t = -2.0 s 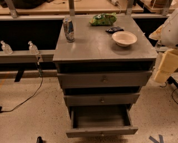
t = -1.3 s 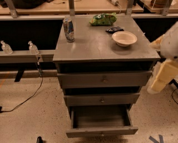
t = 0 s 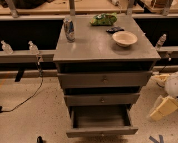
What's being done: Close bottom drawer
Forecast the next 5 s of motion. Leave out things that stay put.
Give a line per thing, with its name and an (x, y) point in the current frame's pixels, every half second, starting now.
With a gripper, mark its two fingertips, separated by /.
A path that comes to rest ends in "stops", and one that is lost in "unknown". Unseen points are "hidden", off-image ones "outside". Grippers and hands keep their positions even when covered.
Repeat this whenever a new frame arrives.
robot gripper with yellow fingers: (151, 77)/(149, 120) (141, 93)/(142, 131) (134, 105)/(138, 141) (129, 106)/(135, 142) (122, 108)/(131, 142) (116, 111)/(128, 142) (114, 114)/(126, 142) (115, 116)/(126, 142) (116, 118)/(125, 142) (116, 119)/(124, 142) (115, 126)/(121, 141)

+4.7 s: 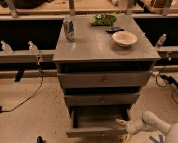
gray drawer with round knob: (102, 121) (102, 121) (102, 121) (102, 121) (102, 121) (102, 121) (101, 121) (101, 118) (101, 116) stops
robot gripper with yellow fingers: (116, 120)/(124, 142) (115, 128)/(120, 141) (115, 137)/(115, 138) (115, 137)/(115, 139) (114, 138)/(115, 140) (114, 136)/(114, 137) (113, 133)/(113, 134) (111, 130)/(112, 131) (110, 128)/(110, 129) (109, 126)/(110, 128) (108, 123)/(108, 125)

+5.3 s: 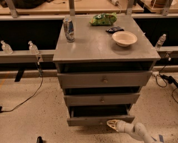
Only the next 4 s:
gray drawer with round knob: (100, 114) (100, 113) (100, 112) (100, 111) (100, 110) stops
robot gripper with yellow fingers: (107, 122)/(107, 123) (106, 119)/(107, 121) (105, 118)/(106, 119) (105, 115)/(106, 117) (105, 114)/(106, 116) (105, 113)/(106, 115) (105, 113)/(105, 114) (108, 118)/(108, 119) (110, 123)/(110, 124)

